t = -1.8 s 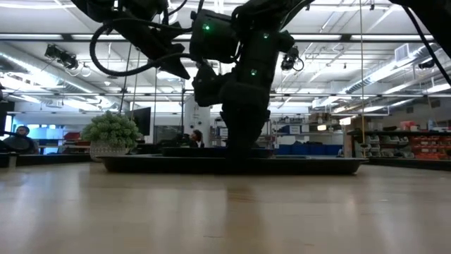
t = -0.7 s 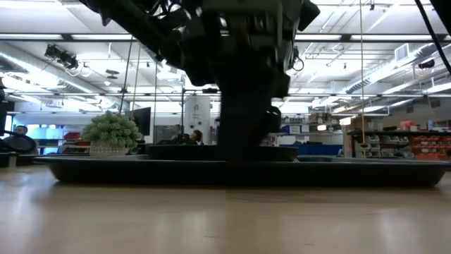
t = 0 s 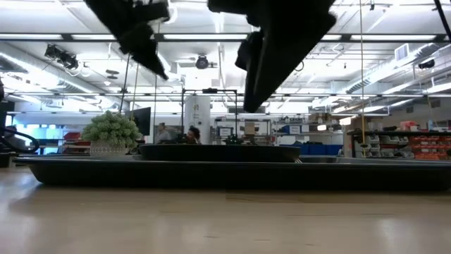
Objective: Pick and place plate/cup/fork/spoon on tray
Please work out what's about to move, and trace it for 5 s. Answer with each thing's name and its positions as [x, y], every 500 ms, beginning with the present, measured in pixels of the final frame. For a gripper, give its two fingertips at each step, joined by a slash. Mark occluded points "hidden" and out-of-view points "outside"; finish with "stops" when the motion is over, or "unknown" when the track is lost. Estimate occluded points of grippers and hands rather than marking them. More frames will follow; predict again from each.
green plant in white pot: [111, 136] [111, 136] [111, 136] [111, 136] [111, 136] [111, 136] [112, 137] [131, 136] [183, 117] [182, 123] [168, 135]
robot's left gripper: [166, 80]/[166, 80] [138, 99]/[139, 100] [121, 114]/[133, 115] [109, 113]/[124, 120] [103, 118]/[117, 123] [98, 129]/[112, 134] [107, 128]/[112, 130] [122, 126]/[126, 128] [198, 88]/[201, 87] [217, 98]/[221, 98] [221, 94]/[225, 94]
robot's right gripper: [259, 98]/[249, 111] [288, 80]/[281, 89] [268, 75]/[266, 81] [267, 89]/[265, 96] [270, 126]/[268, 130] [271, 122]/[268, 125] [272, 103]/[268, 107] [269, 113]/[268, 112] [271, 115]/[271, 114] [276, 79]/[276, 81] [285, 66]/[285, 70]

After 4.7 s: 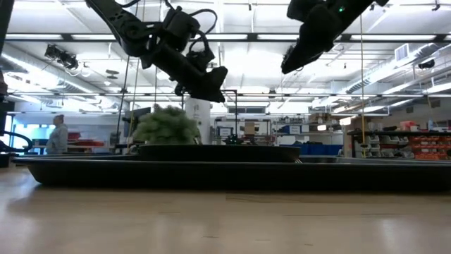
green plant in white pot: [166, 135] [168, 135] [170, 135] [172, 135] [172, 135] [172, 135] [175, 135] [187, 135] [215, 136] stops
robot's left gripper: [220, 100]/[224, 100] [222, 92]/[225, 92] [216, 97]/[219, 98] [154, 86]/[157, 88] [111, 110]/[114, 112] [98, 159]/[100, 161] [144, 148]/[145, 148] [162, 156]/[163, 157] [193, 156]/[194, 157] [194, 155]/[195, 156] [190, 157]/[192, 158]
robot's right gripper: [283, 70]/[283, 73] [285, 67]/[285, 71] [286, 67]/[285, 71] [291, 67]/[290, 72] [299, 82]/[298, 87] [300, 82]/[298, 86] [297, 80]/[295, 85] [292, 75]/[291, 80] [268, 61]/[268, 65] [236, 85]/[238, 87] [222, 101]/[230, 104]

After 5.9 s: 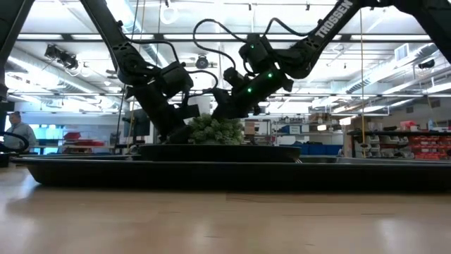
green plant in white pot: [216, 137] [215, 137] [215, 137] [215, 136] [216, 135] [217, 135] [227, 129] [246, 108] [267, 114] [287, 125] [308, 137]
robot's left gripper: [191, 159]/[192, 160] [187, 162]/[188, 163] [190, 160]/[191, 161] [192, 157]/[194, 158] [185, 140]/[186, 141] [179, 126]/[181, 127] [168, 122]/[169, 123] [160, 115]/[161, 116] stops
robot's right gripper: [210, 118]/[220, 119] [211, 124]/[215, 124] [209, 119]/[211, 119] [211, 116]/[213, 117] [216, 119]/[218, 119] [216, 119]/[218, 119] [217, 108]/[218, 108] [236, 84]/[238, 84] [274, 86]/[277, 86] [303, 120]/[305, 121] [299, 119]/[304, 119]

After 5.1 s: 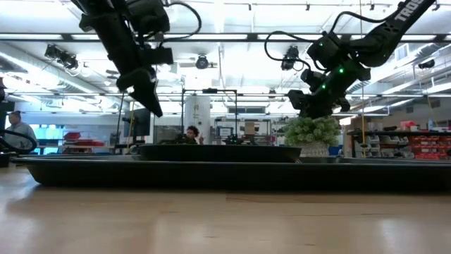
robot's left gripper: [161, 115]/[160, 116] [167, 84]/[167, 85] [192, 50]/[192, 50] [177, 63]/[181, 64] [167, 71]/[174, 74] [163, 75]/[172, 77] [147, 80]/[160, 84] [179, 55]/[189, 47] [192, 25]/[201, 9] [220, 0]/outside [178, 20]/outside
robot's right gripper: [298, 119]/[305, 119] [292, 101]/[305, 102] [277, 69]/[286, 76] [276, 66]/[285, 73] [275, 65]/[282, 71] [271, 57]/[275, 67] [268, 42]/[269, 52] [272, 41]/[271, 55] [288, 14]/[283, 31] [280, 26]/[278, 42] outside/[269, 14]

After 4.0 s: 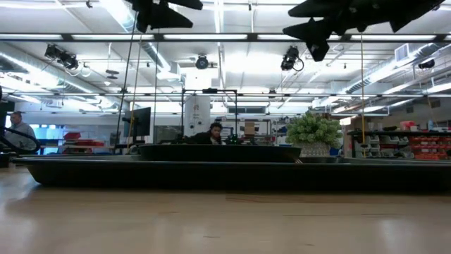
robot's left gripper: [192, 25]/[201, 9] [220, 0]/outside [178, 20]/outside [42, 26]/outside outside outside outside outside outside outside outside
robot's right gripper: [288, 14]/[283, 31] [280, 26]/[278, 42] outside/[269, 14] outside/[258, 5] outside/[248, 15] outside/[246, 17] outside/[246, 17] outside/[246, 10] outside outside outside

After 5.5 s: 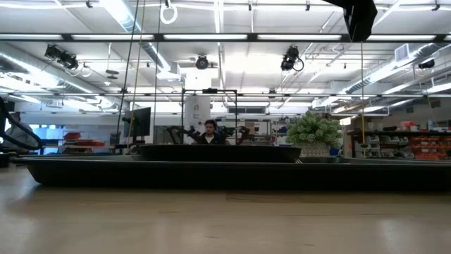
black round plate: [219, 155] [219, 155] [219, 155] [221, 155] [225, 155] stops
gold faceted cup: hidden hidden [146, 116] [147, 121] [150, 129] [152, 135] stops
robot's left gripper: outside [16, 43]/[16, 43] [141, 89]/[141, 89] [141, 122]/[141, 122] [145, 123]/[144, 124] [150, 108]/[148, 113] [191, 48]/[201, 48] outside outside stops
robot's right gripper: outside outside outside outside outside outside [292, 21]/[295, 46] outside outside outside outside

